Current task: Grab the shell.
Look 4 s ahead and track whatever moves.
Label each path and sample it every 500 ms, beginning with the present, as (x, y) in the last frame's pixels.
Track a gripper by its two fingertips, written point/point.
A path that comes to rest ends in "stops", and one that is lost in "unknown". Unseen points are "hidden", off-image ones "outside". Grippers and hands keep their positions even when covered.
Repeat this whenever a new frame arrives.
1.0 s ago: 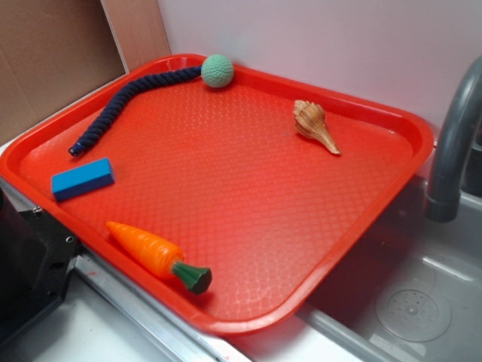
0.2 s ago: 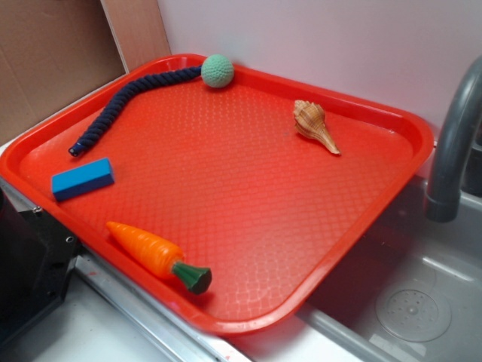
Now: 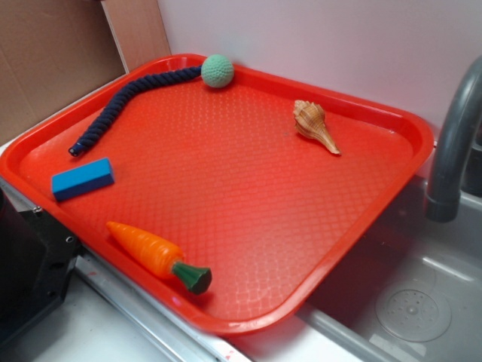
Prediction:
tan spiral seashell: (313, 124) (313, 124) (313, 124) (313, 124) (313, 124) (324, 124) (322, 124) (244, 49) (152, 32)
orange toy carrot: (159, 256) (159, 256) (159, 256) (159, 256) (159, 256) (166, 250) (176, 227) (171, 239) (162, 257)
robot's right gripper: outside (121, 22)/(180, 10) (172, 48)/(235, 27) (236, 87)/(297, 63) (287, 113)/(344, 95) (304, 128)/(347, 122) (297, 128)/(339, 124) (242, 66)/(284, 67) (152, 38)/(189, 38)

